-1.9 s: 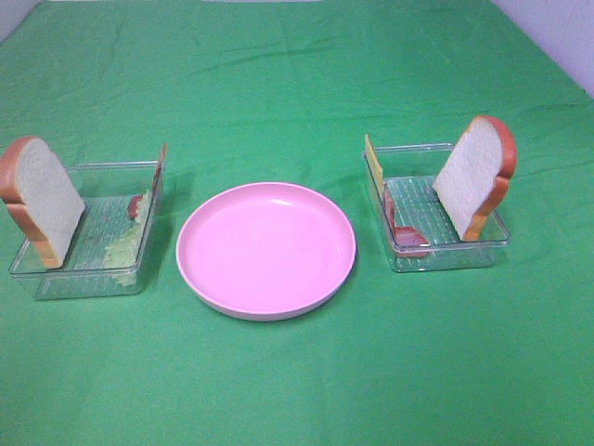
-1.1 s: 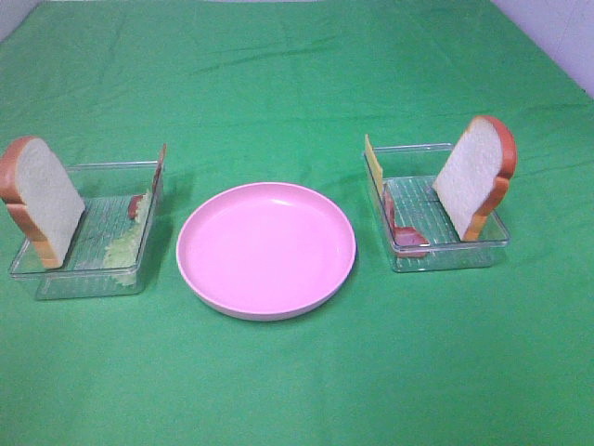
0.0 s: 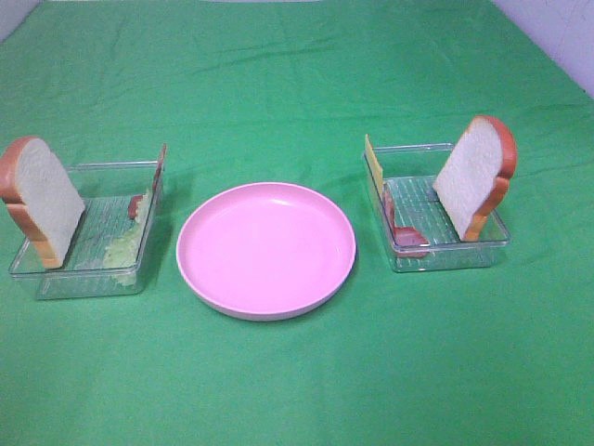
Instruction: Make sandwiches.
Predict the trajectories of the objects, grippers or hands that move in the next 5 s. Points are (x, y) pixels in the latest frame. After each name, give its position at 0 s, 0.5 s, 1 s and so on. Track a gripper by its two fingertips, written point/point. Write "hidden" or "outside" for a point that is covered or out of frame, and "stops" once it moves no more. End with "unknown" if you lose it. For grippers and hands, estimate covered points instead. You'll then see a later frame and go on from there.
slice of white bread: (42, 202) (42, 202) (42, 202) (42, 202) (42, 202) (42, 202) (40, 194) (32, 168) (25, 124) (88, 90) (206, 141)
left gripper: outside outside outside (0, 145)/(9, 148) (0, 154)/(36, 156) (1, 175)/(50, 176) (4, 172)/(39, 172) (2, 141)/(23, 140) (0, 93)/(4, 87) (42, 63)/(62, 53) (170, 123)/(195, 112)

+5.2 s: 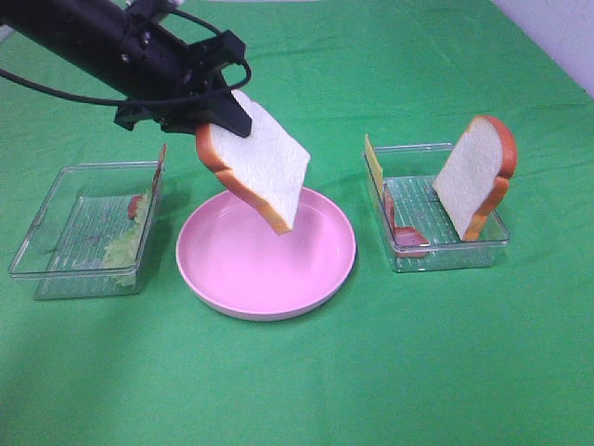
slice of white bread: (253, 161) (283, 221) (292, 234) (279, 249) (270, 256) stops
lettuce leaf: (129, 240) (129, 240) (129, 240) (129, 240) (129, 240) (129, 240) (129, 240) (129, 240) (129, 240) (129, 240) (137, 226)
left gripper: (221, 147)/(248, 136) (253, 207)/(279, 197) (258, 221)/(287, 212) (230, 230)/(291, 223) (192, 201)/(250, 197) (106, 199)/(175, 204) (94, 203)/(162, 211) (112, 217)/(169, 223) (131, 219)/(166, 224) (144, 216)/(156, 219) (149, 200)/(155, 203)

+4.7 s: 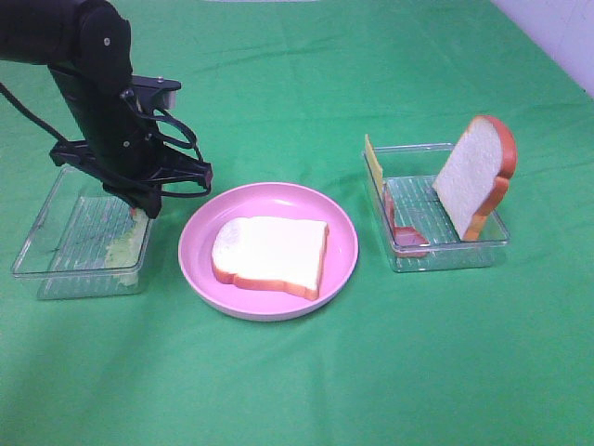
lettuce leaf: (129, 240) (140, 219) (234, 191) (293, 214) (296, 237) (269, 245) (265, 251) stops
left gripper: (148, 216)/(154, 218) (149, 193)/(156, 196) (234, 167)/(240, 168) (286, 189)/(292, 190) (283, 212)/(289, 212) (247, 213)/(262, 213) (221, 184)/(275, 185) (162, 127)/(225, 131) (128, 140)/(190, 141) (127, 166)/(182, 168) (140, 167)/(174, 169)

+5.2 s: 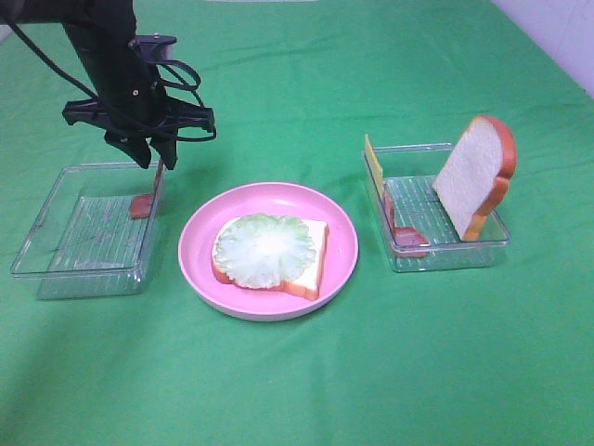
bacon strip: (150, 184) (178, 166) (205, 148) (238, 141) (293, 176) (296, 206) (278, 222) (258, 235) (253, 236) stops
left gripper: (145, 168)/(171, 170) (169, 145)/(188, 146) (193, 121)/(206, 122) (226, 111)/(233, 110) (291, 152)/(298, 152) (291, 184)/(298, 183) (265, 196)/(271, 196) (241, 195)/(269, 202) (197, 137)/(252, 158) (169, 55)/(234, 76) outside

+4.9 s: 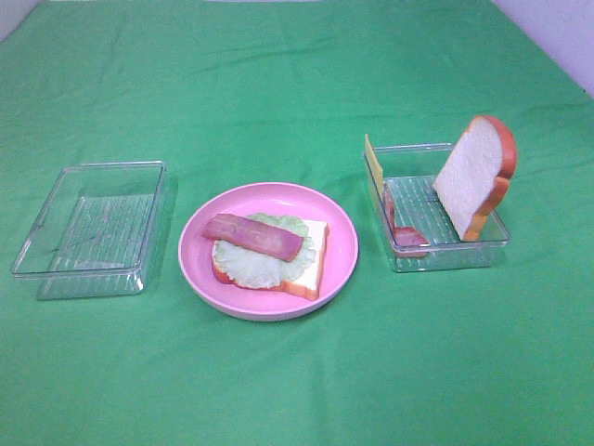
right gripper: outside outside outside outside outside outside (537, 232)/(592, 243) (463, 174)/(527, 179) (383, 187)/(446, 182) (368, 196)/(422, 191) (364, 212)/(407, 208)

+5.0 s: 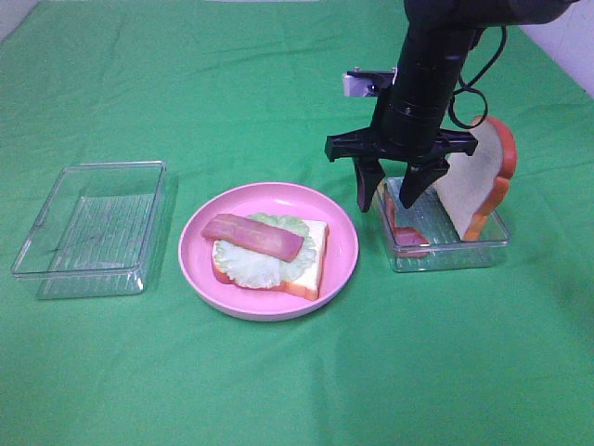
bacon strip: (403, 226) (405, 227) (400, 211) (356, 188) (258, 205) (214, 224) (235, 240) (251, 243) stops
right gripper: (364, 212)/(407, 208) (383, 214)/(395, 206) (387, 196)/(396, 190) (350, 168)/(359, 164) (252, 181)/(260, 179) (217, 201)/(226, 199) (252, 214)/(266, 211) (280, 202)/(306, 199) (306, 176)/(343, 170) (334, 151)/(378, 145) (358, 137)/(399, 134)

